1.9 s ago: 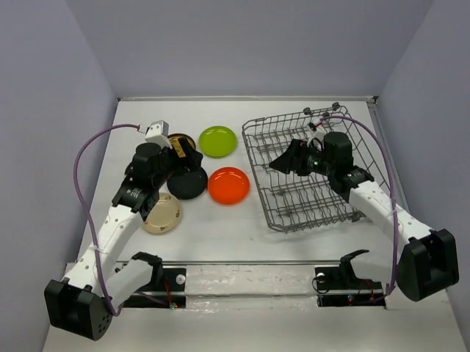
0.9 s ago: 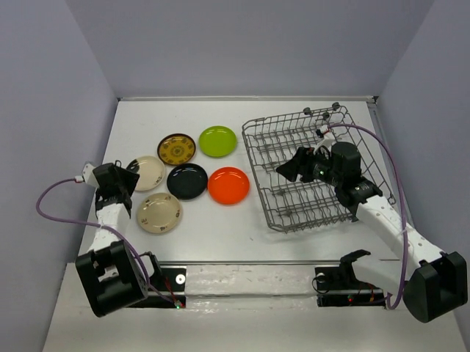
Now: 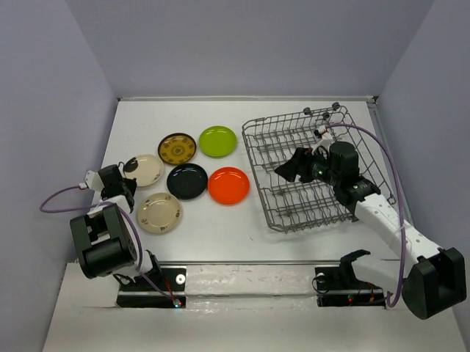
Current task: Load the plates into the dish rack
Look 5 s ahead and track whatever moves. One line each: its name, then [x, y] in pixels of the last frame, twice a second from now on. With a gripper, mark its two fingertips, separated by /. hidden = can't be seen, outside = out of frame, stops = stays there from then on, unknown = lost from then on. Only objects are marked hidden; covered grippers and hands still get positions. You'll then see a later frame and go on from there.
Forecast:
cream plate with dark patch: [144, 171] [165, 140] [211, 159] [234, 156] [314, 123] [339, 144] [342, 151] [345, 158] stops
robot's left gripper: [130, 183]/[130, 183] [126, 148]/[126, 148] [194, 157]/[194, 157] [191, 158]/[208, 162] [202, 170]/[221, 181] [204, 176]/[223, 190] [203, 176]/[223, 190] [197, 175]/[219, 183] [172, 165]/[193, 161] [156, 162]/[166, 150] [159, 159]/[166, 151]
robot's right gripper: [274, 170]/[287, 168] [253, 171]/[265, 169] [238, 154]/[249, 151] [235, 160]/[236, 159] [341, 123]/[342, 123] [362, 145]/[363, 145] [353, 150]/[354, 150] [345, 150]/[365, 153] [337, 130]/[356, 138] [271, 161]/[284, 161] [267, 162]/[280, 161]

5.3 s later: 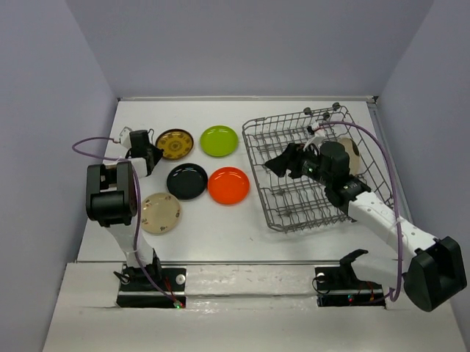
yellow patterned plate: [174, 144] [174, 145] [203, 153] [231, 163] [293, 161] [332, 159] [328, 160] [320, 162] [309, 165] [304, 165] [304, 165]
robot's left gripper: [159, 153]/[159, 153] [142, 127]/[142, 127] [185, 156]/[185, 156] [186, 162]/[200, 161] [193, 166]/[208, 168] [195, 167]/[210, 170] [194, 167]/[209, 169] [190, 165]/[207, 163] [187, 160]/[204, 156] [187, 159]/[204, 155] [188, 156]/[205, 154]
robot's right gripper: [265, 163]/[277, 162] [235, 158]/[247, 154] [225, 155]/[236, 151] [238, 157]/[239, 157] [335, 146]/[337, 146] [338, 154]/[339, 153] [326, 159]/[335, 158] [320, 151]/[343, 153] [326, 149]/[341, 151] [284, 167]/[304, 160] [294, 179]/[312, 169]

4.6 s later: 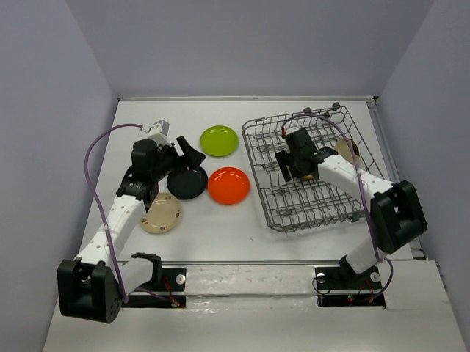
yellow patterned plate: [304, 165] [304, 165] [306, 163] [306, 163] [309, 162] hidden [324, 156] [326, 158] stops
robot's left gripper: [187, 159]/[204, 155] [189, 155]/[206, 154] [190, 154]/[206, 154] [190, 154]/[206, 154] [189, 154]/[206, 153] [190, 154]/[206, 154] [190, 154]/[206, 154] [192, 155]/[208, 155] [191, 156]/[207, 154] [189, 157]/[206, 154] [197, 141]/[208, 136]
robot's right gripper: [289, 174]/[307, 167] [295, 182]/[312, 170] [299, 178]/[314, 164] [297, 174]/[309, 160] [298, 168]/[303, 162] [311, 154]/[311, 153] [336, 153]/[336, 153] [340, 161]/[341, 161] [335, 168]/[341, 169] [331, 163]/[347, 165] [325, 144]/[343, 147]

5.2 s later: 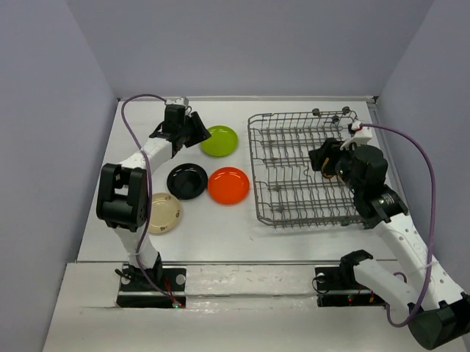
green plate: [219, 141] [219, 141] [218, 136] [217, 139] [232, 164] [258, 164] [310, 151] [318, 157] [315, 161] stops
robot's left gripper: [201, 139]/[211, 135] [199, 149]/[208, 145] [201, 142]/[201, 142] [200, 130]/[200, 130] [211, 163]/[212, 163] [202, 163]/[216, 168] [194, 163]/[212, 170] [193, 165]/[212, 170] [193, 166]/[212, 170] [193, 171]/[212, 172] [199, 195]/[212, 191]
robot's right gripper: [310, 150]/[326, 150] [300, 156]/[314, 154] [289, 161]/[304, 159] [254, 164]/[270, 157] [245, 160]/[260, 152] [259, 154]/[259, 154] [328, 148]/[329, 148] [329, 154]/[330, 154] [322, 157]/[324, 156] [313, 151]/[333, 150] [303, 147]/[324, 147]

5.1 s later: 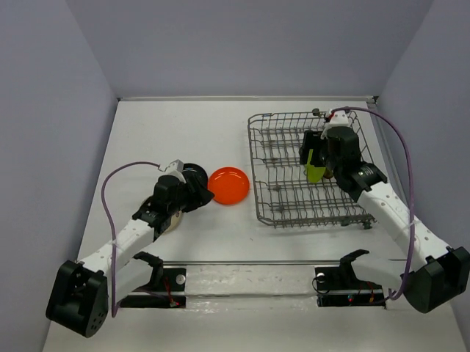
orange plate: [228, 186] [228, 186] [229, 185] [229, 183] [228, 176] [238, 176] [282, 153] [307, 155] [305, 160] stops
robot's left gripper: [199, 198]/[213, 193] [208, 197]/[217, 191] [212, 193]/[215, 192] [209, 185]/[209, 185] [205, 173]/[205, 173] [207, 171]/[222, 174] [189, 162]/[213, 168] [186, 163]/[210, 168] [185, 163]/[209, 168] [182, 165]/[206, 168] [170, 169]/[193, 167]
robot's right gripper: [301, 149]/[322, 148] [286, 157]/[304, 155] [281, 157]/[298, 155] [270, 165]/[284, 160] [248, 173]/[262, 166] [248, 168]/[248, 167] [312, 140]/[312, 140] [320, 147]/[321, 147] [314, 153]/[314, 153] [306, 155]/[321, 152] [302, 147]/[322, 144]

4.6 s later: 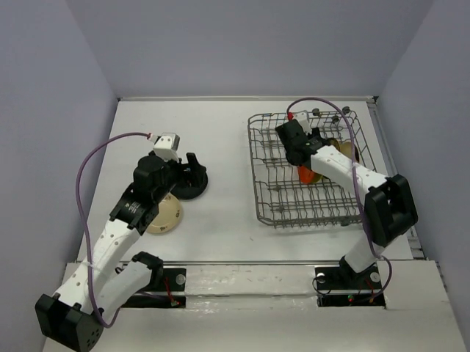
black plate: [187, 181] [187, 181] [187, 181] [189, 181] [204, 172] [222, 162] [230, 164] [292, 150] [298, 159] stops
robot's left gripper: [180, 165]/[204, 167] [169, 172]/[192, 170] [158, 182]/[176, 174] [168, 182]/[174, 179] [175, 168]/[175, 168] [201, 156]/[202, 156] [198, 156]/[214, 160] [186, 155]/[205, 157] stops
robot's right gripper: [306, 155]/[322, 151] [299, 146]/[318, 144] [284, 163]/[300, 160] [283, 162]/[298, 158] [272, 167]/[289, 162] [243, 166]/[257, 160] [243, 161]/[244, 161] [304, 150]/[305, 150] [310, 159]/[311, 158] [304, 162]/[308, 162] [299, 157]/[312, 156]

